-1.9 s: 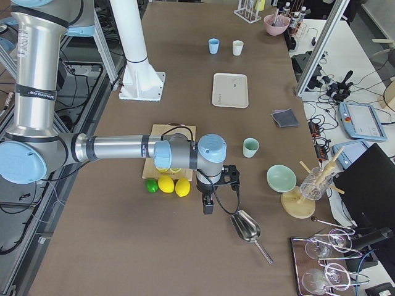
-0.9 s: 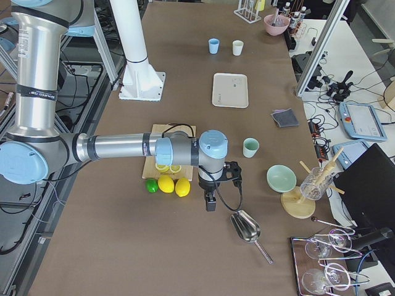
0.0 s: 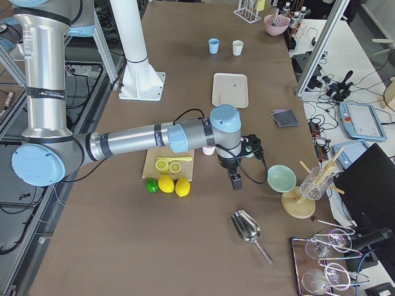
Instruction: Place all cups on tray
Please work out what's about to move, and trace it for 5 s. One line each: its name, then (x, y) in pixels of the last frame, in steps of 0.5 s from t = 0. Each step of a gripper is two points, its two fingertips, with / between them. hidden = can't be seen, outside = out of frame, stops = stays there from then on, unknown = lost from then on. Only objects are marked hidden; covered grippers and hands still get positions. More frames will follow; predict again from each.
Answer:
cream cup: (238, 47) (238, 47) (238, 47) (238, 47) (238, 47) (238, 48) (238, 48) (242, 54) (243, 59) (242, 65) (240, 71)
robot's left gripper: outside outside outside (243, 18)/(242, 22) (243, 34)/(242, 39) (241, 38)/(240, 42) (240, 43)/(239, 43) (244, 46)/(244, 46) (242, 62)/(242, 62) (240, 68)/(240, 68) (241, 63)/(242, 67)
robot's right gripper: (229, 168)/(236, 187) (237, 157)/(243, 176) (245, 128)/(248, 144) (246, 122)/(248, 137) (246, 122)/(248, 137) (246, 122)/(248, 137) (246, 123)/(248, 138) (245, 123)/(247, 138) (244, 125)/(247, 140) stops

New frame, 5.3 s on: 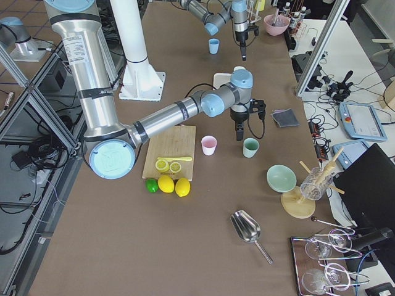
pink cup: (209, 145) (209, 145) (209, 142) (210, 139) (213, 132) (221, 106) (222, 94) stops
robot's left gripper: (245, 46)/(245, 52) (246, 29)/(245, 36) (246, 28)/(245, 34) (246, 29)/(244, 35) (245, 29)/(244, 36) (239, 26)/(237, 32) (232, 21)/(229, 28) (231, 21)/(229, 27) (231, 21)/(229, 28) (227, 22)/(225, 29) (217, 31)/(215, 37)
robot's right gripper: (233, 126)/(234, 140) (214, 139)/(214, 154) (211, 149)/(212, 162) (211, 150)/(211, 154) (212, 137)/(212, 138) (222, 112)/(222, 112) (220, 94)/(220, 94) (217, 95)/(217, 95) (221, 91)/(220, 95) (235, 84)/(232, 95) (250, 92)/(250, 106)

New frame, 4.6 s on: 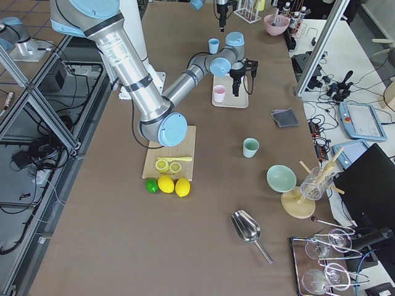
blue cup: (214, 46) (214, 46) (214, 47) (216, 52) (218, 58) (220, 63) (220, 67) (220, 72) stops
green cup: (251, 147) (251, 147) (251, 147) (251, 147) (251, 147) (251, 147) (251, 147) (251, 147) (251, 147) (251, 147) (251, 137)
robot's left gripper: (225, 23)/(223, 29) (216, 33)/(214, 38) (216, 38)/(214, 43) (215, 43)/(215, 44) (222, 48)/(222, 48) (220, 63)/(220, 63) (220, 68)/(220, 68) (221, 66)/(221, 69) (234, 44)/(234, 50) (241, 23)/(238, 29) (241, 22)/(238, 27)
robot's right gripper: (239, 84)/(237, 96) (252, 95)/(252, 109) (255, 101)/(256, 115) (256, 113)/(258, 128) (256, 129)/(259, 145) (257, 135)/(261, 151) (257, 135)/(261, 151) (255, 135)/(259, 150) (254, 134)/(259, 149) (253, 144)/(257, 158) (249, 148)/(252, 160)

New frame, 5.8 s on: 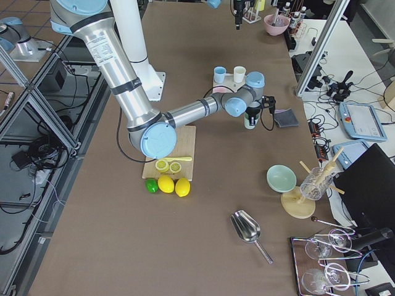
green cup: (251, 120) (244, 106) (238, 94) stops
robot's left gripper: (241, 22)/(238, 27) (240, 22)/(237, 27) (240, 22)/(237, 28) (241, 20)/(238, 26) (242, 6)/(239, 13) outside outside outside stops
robot's right gripper: (251, 125)/(251, 126) (243, 99)/(243, 99) (238, 94)/(237, 97) (246, 89)/(245, 100) (259, 114)/(261, 127) (257, 147)/(263, 164) (228, 186)/(229, 206) (223, 187)/(223, 208) (223, 180)/(224, 201) (217, 185)/(218, 205) (214, 186)/(214, 206)

